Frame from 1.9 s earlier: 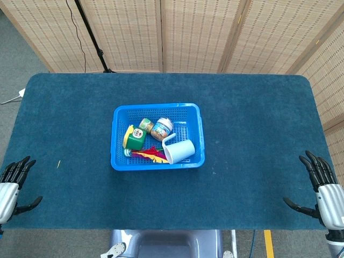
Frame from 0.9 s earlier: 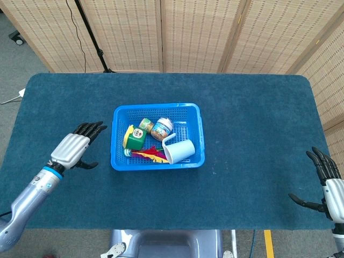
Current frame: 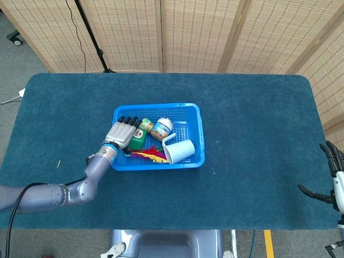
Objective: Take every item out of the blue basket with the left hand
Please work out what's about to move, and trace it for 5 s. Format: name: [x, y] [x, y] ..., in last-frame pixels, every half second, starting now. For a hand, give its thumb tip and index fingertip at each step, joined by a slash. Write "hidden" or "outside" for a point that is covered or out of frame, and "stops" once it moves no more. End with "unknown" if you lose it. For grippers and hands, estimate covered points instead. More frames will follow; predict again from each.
green container with yellow lid: [134, 138] [135, 138] [138, 135] [125, 122] [97, 118] [81, 131] [85, 124] stops
small jar with green label: [147, 126] [147, 126] [150, 125] [148, 129] [146, 134] [145, 140] [145, 138] [146, 137] hidden hidden hidden
left robot hand: [130, 153]/[141, 121] [132, 152]/[146, 121] [135, 148]/[147, 124] [125, 136]/[134, 110] [100, 133]/[105, 103] [84, 144]/[84, 112] [105, 152]/[109, 113] [129, 152]/[145, 118] [146, 149]/[163, 117] [157, 147]/[174, 117] [163, 143]/[176, 116]
right robot hand: [298, 185]/[320, 145] [298, 183]/[320, 143] [299, 183]/[322, 143] [298, 186]/[321, 145] [293, 188]/[315, 147] [284, 192]/[300, 150] [284, 192]/[301, 150] [290, 189]/[310, 147] [296, 184]/[317, 143] [299, 181]/[321, 142] [299, 181]/[321, 141]

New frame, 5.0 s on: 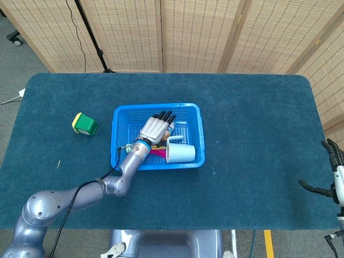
white-lidded jar with blue label: [166, 129] [167, 128] [156, 118] [121, 121] [93, 134] [95, 141] stops
light blue mug: [180, 152] [180, 150] [180, 150] [180, 150] [180, 150] [180, 150] [180, 150] [180, 150] [181, 150] [182, 151] [181, 144]
left robot hand: [163, 143]/[176, 116] [164, 142]/[175, 119] [154, 131]/[165, 106] [119, 136]/[128, 108] [92, 148]/[100, 121] [92, 157]/[102, 124] [119, 151]/[134, 116] [156, 157]/[176, 125] [168, 160]/[187, 129] [173, 163]/[191, 135] [172, 158]/[187, 130]
right robot hand: [299, 181]/[321, 141] [300, 181]/[323, 141] [298, 183]/[320, 143] [294, 186]/[315, 145] [291, 189]/[310, 147] [292, 189]/[311, 147] [293, 187]/[313, 146] [299, 184]/[321, 144] stops

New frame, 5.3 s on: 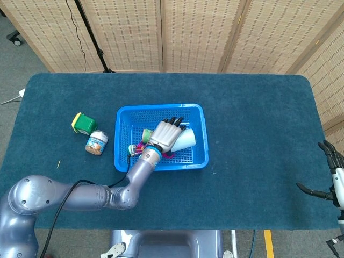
light blue mug: [180, 140] [144, 128] [96, 142] [70, 153] [77, 163] [66, 156] stops
colourful feather shuttlecock: [150, 149] [137, 145] [131, 146] [131, 145] [131, 145] [131, 145] [132, 144] [136, 144] [134, 142] [113, 146] [81, 153]
small jar with green label: [149, 137] hidden [148, 141] [148, 147] [148, 151] [149, 155] [150, 158] stops
left robot hand: [171, 154]/[185, 127] [137, 145]/[148, 114] [89, 159]/[99, 127] [66, 171]/[73, 139] [77, 178]/[85, 144] [95, 167]/[95, 132] [128, 157]/[127, 120] [136, 152]/[142, 126] [134, 144]/[144, 132] [113, 145]/[126, 137] [83, 153]/[98, 142]
right robot hand: [297, 184]/[318, 143] [293, 187]/[313, 146] [285, 192]/[301, 150] [281, 194]/[296, 152] [281, 196]/[295, 153] [281, 195]/[295, 153] [282, 194]/[295, 152] [283, 193]/[297, 151] [283, 193]/[297, 151] [281, 194]/[295, 152] [280, 195]/[293, 153]

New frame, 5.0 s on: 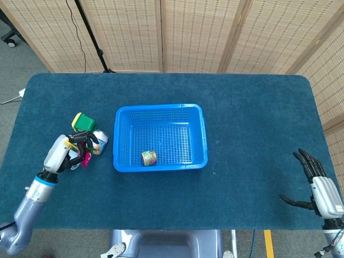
colourful feather shuttlecock: [81, 153] [76, 172] [68, 171] stops
small jar with green label: [149, 158] [149, 158] [149, 158] [149, 158] [149, 158] [150, 158] [152, 160] [153, 159] [155, 157] [156, 151] [152, 146]
left robot hand: [83, 153]/[98, 142] [81, 169]/[87, 146] [84, 172]/[87, 137] [113, 166]/[121, 133] [142, 161]/[156, 131] [148, 165]/[163, 137] [149, 165]/[165, 138] [150, 165]/[164, 142] [151, 163]/[162, 144] [151, 159]/[162, 141] [147, 155]/[157, 137]
right robot hand: [280, 195]/[293, 153] [279, 196]/[292, 154] [278, 196]/[291, 154] [280, 194]/[293, 152] [281, 192]/[295, 151] [280, 190]/[293, 150] [279, 190]/[291, 150] [279, 190]/[290, 151] [277, 191]/[288, 151] [276, 192]/[286, 152] [274, 194]/[283, 154]

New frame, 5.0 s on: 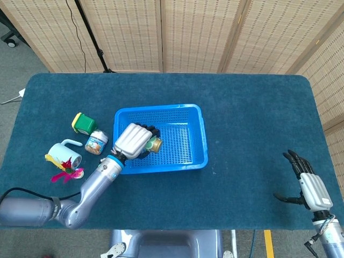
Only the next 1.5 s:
small jar with green label: [154, 144] [129, 174] [116, 187] [126, 183]
left robot hand: [148, 153]/[159, 135] [120, 181]/[135, 166] [106, 195]/[123, 176] [99, 195]/[114, 170]
right robot hand: [274, 194]/[283, 154] [271, 198]/[280, 156] [269, 201]/[277, 158] [269, 202]/[277, 159]

